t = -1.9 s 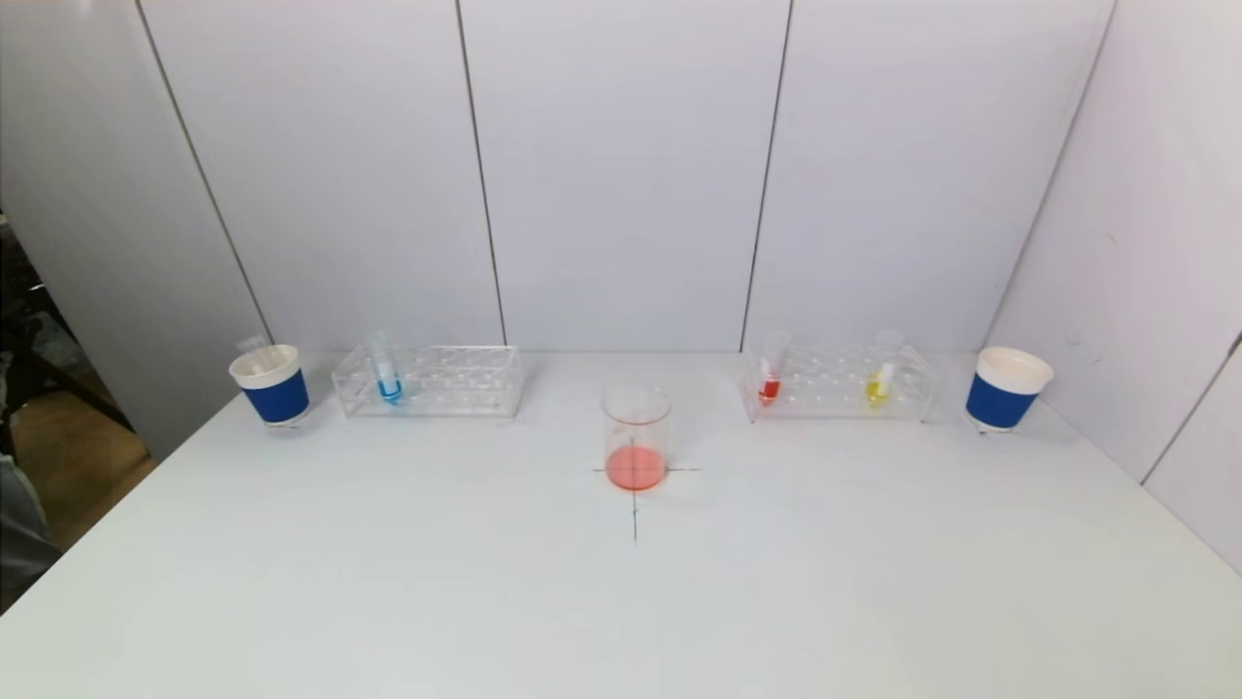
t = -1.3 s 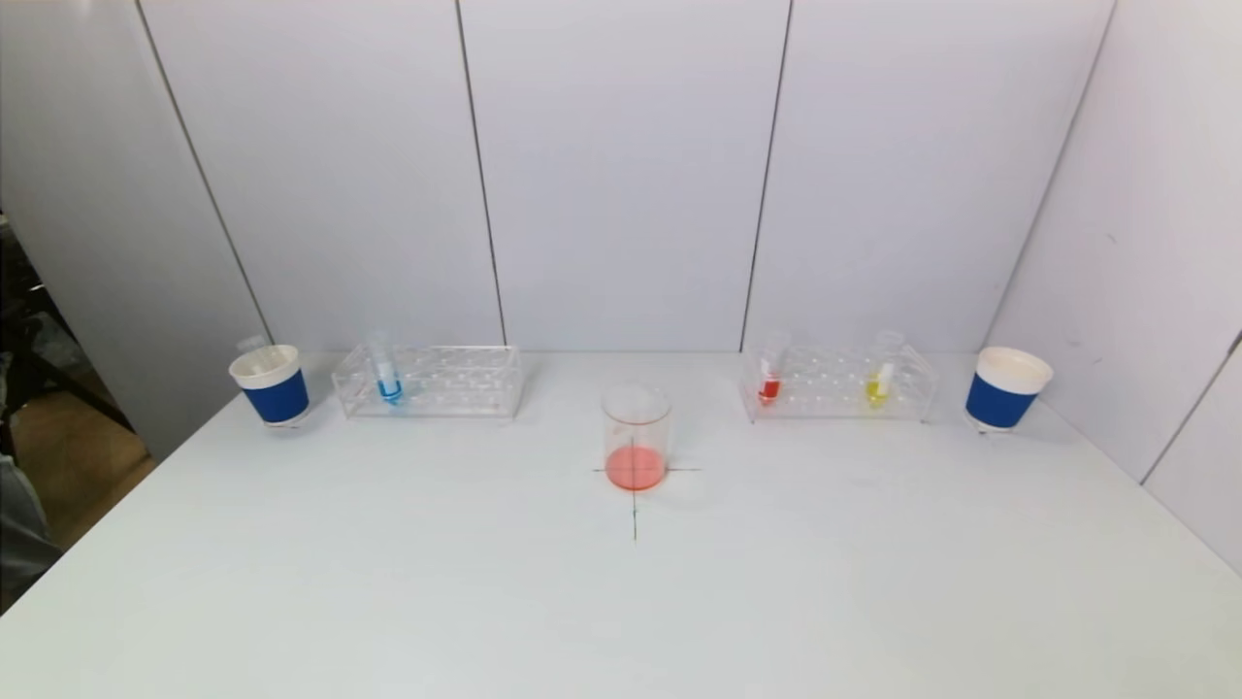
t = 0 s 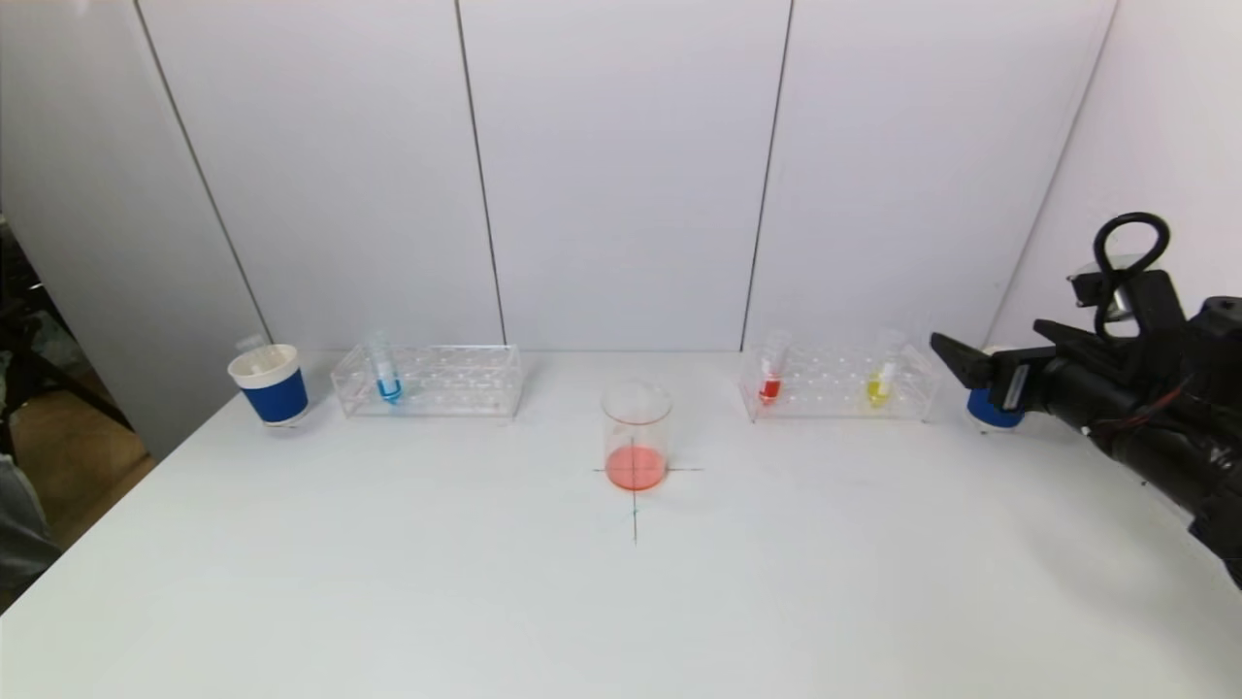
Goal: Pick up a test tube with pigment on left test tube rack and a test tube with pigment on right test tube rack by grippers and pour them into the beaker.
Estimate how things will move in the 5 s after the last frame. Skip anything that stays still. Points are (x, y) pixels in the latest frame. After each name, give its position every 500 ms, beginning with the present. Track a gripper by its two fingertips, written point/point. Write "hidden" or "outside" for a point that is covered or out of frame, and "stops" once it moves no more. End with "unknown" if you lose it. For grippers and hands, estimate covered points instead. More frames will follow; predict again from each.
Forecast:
robot's right gripper: (950, 329)/(1050, 323) (911, 343)/(998, 343) (896, 349)/(979, 350) (882, 348)/(962, 349) (874, 348)/(951, 349) (869, 344)/(945, 345) (860, 340)/(935, 340) (854, 341)/(927, 340) (854, 341)/(927, 341) (857, 341)/(923, 341) (880, 341)/(899, 341)

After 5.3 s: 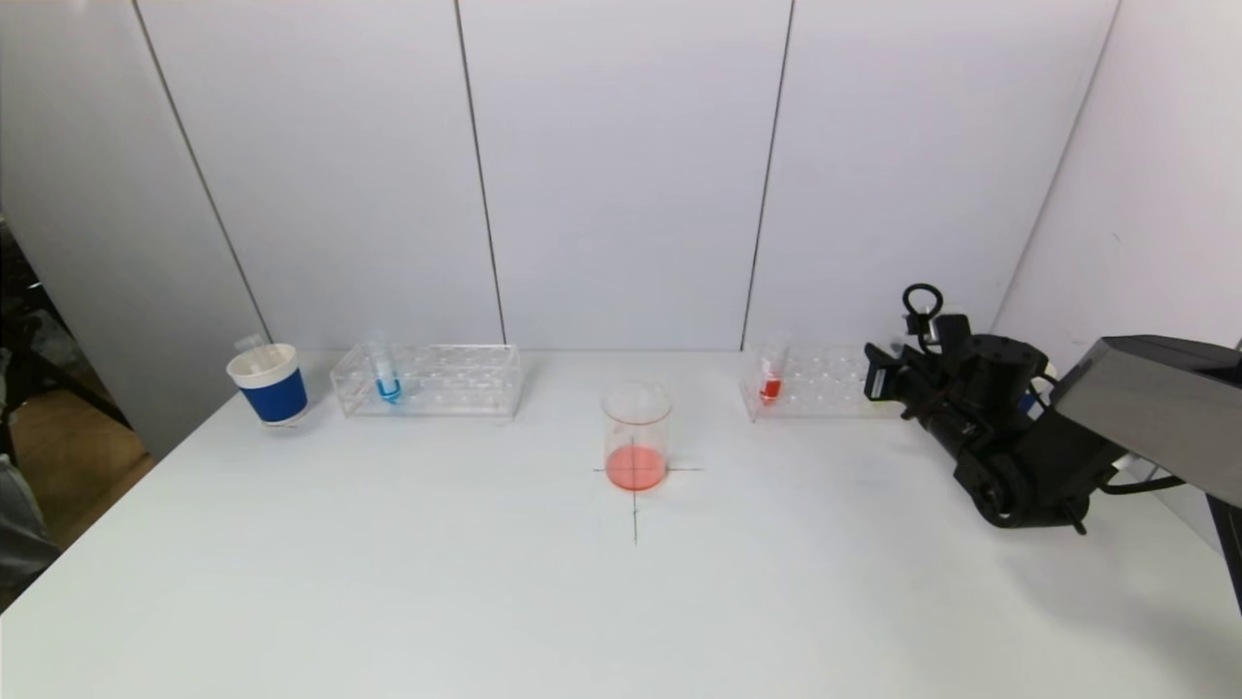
test tube with yellow pigment: (885, 371) (887, 367) (898, 348) (924, 301) (938, 233) (906, 184) (807, 173) (748, 205) (704, 254) (679, 281) (654, 308)
robot's right gripper: (881, 341)/(900, 341) (883, 339)/(902, 339) (894, 317)/(914, 316) (915, 272)/(937, 271) (931, 200)/(955, 199) (908, 134)/(932, 135) (797, 130)/(818, 130) (726, 165)/(740, 158) (679, 236)/(687, 217) (645, 276)/(649, 255) (625, 304)/(627, 281)

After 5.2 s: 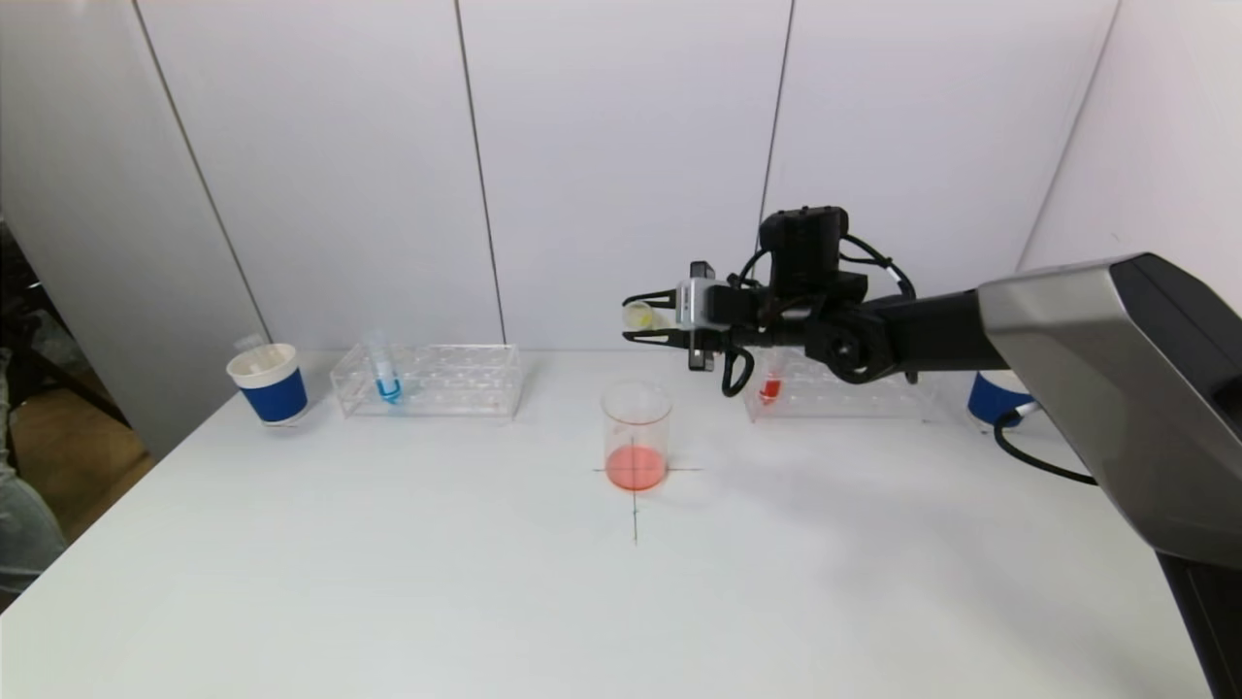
test tube with yellow pigment: (644, 318) (641, 340) (645, 339) (649, 334) (652, 332) (654, 332) (656, 324) (660, 312) (665, 303) (679, 294) (722, 269)
robot's right gripper: (624, 317)/(626, 295) (624, 340)/(625, 317) (631, 339)/(630, 317) (632, 328)/(632, 307) (635, 334)/(633, 314) (638, 334)/(635, 315) (641, 328)/(637, 310) (648, 315)/(643, 298) (646, 308)/(641, 292) (654, 315)/(649, 298) (687, 267)/(689, 246)

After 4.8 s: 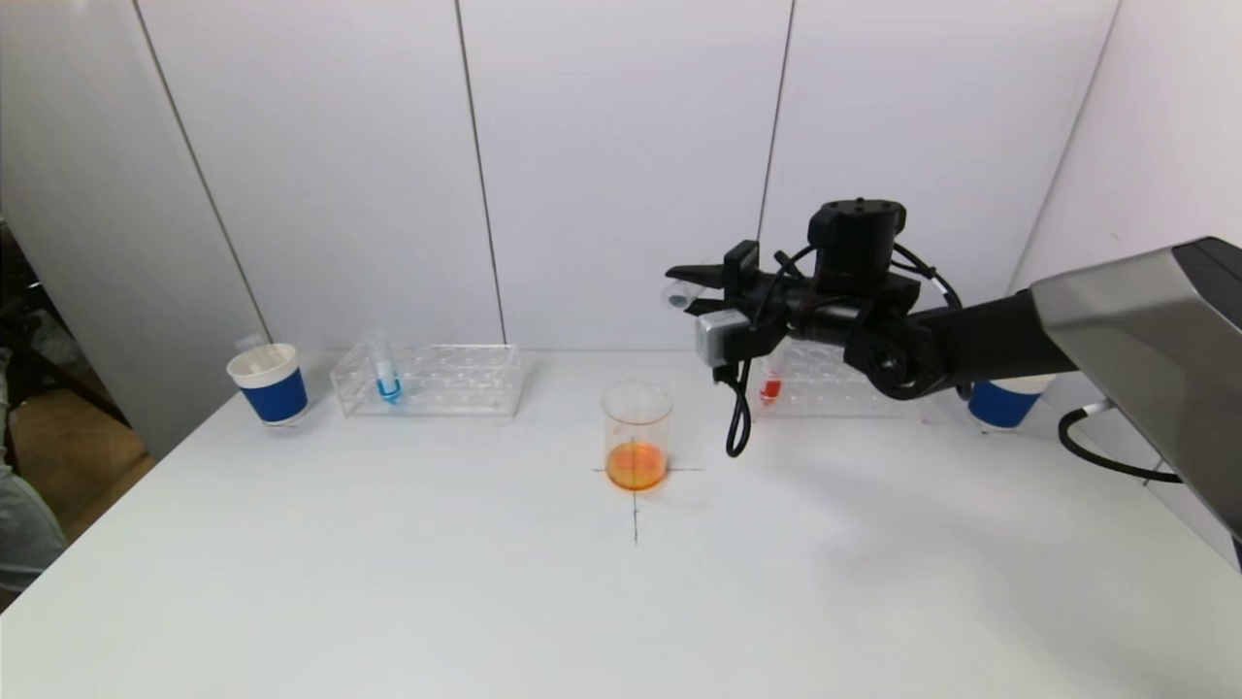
test tube with yellow pigment: (687, 289) (773, 239) (860, 189) (940, 189) (1020, 197) (1051, 223) (1044, 252) (1043, 269) (1043, 276) (1037, 291) (1030, 309)
robot's right gripper: (672, 288)/(671, 267) (717, 222)/(727, 201) (826, 168)/(845, 152) (927, 158)/(950, 150) (998, 164)/(1024, 162) (1041, 184)/(1068, 184) (1036, 223)/(1062, 225) (1030, 241)/(1055, 243) (1038, 246)/(1062, 248) (1026, 261)/(1049, 263) (1022, 279)/(1045, 282)

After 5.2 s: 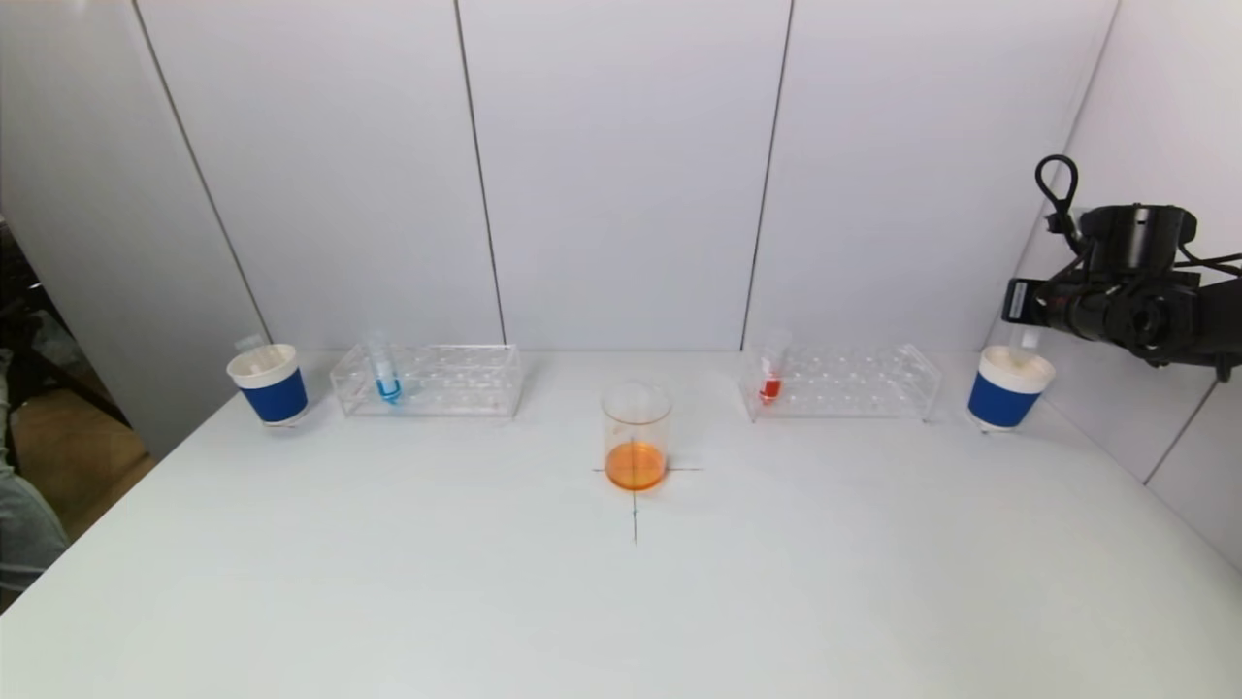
test tube with yellow pigment: (1027, 317) (1022, 334) (1019, 347) (1016, 357) (1015, 361) (1008, 369) (1003, 374) stops
robot's right gripper: (1020, 289)/(1043, 292) (1017, 304)/(1040, 307) (1015, 320)/(1037, 323) (1014, 330)/(1036, 333) (1015, 330)/(1038, 333) (1003, 331)/(1051, 337) (988, 320)/(1076, 331) (971, 294)/(1068, 301) (1006, 318)/(1130, 318) (1185, 457)/outside outside

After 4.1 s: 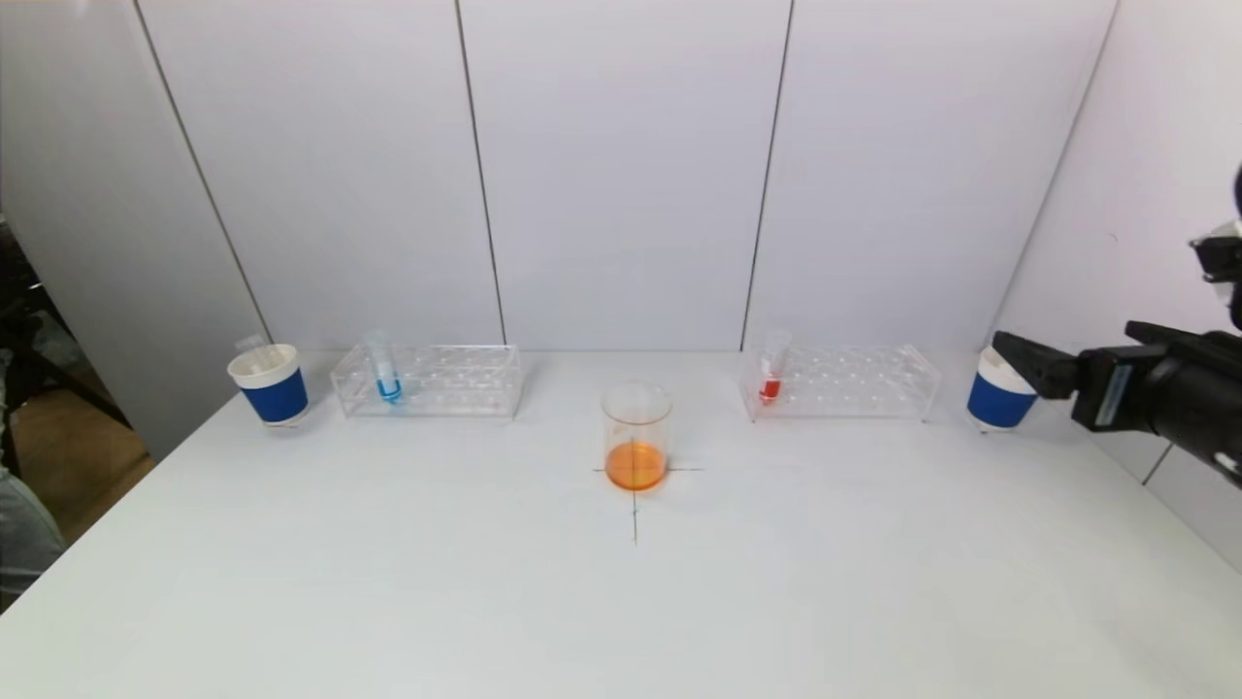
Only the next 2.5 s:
robot's right gripper: (1023, 332)/(1152, 330) (1210, 478)/outside outside outside outside outside

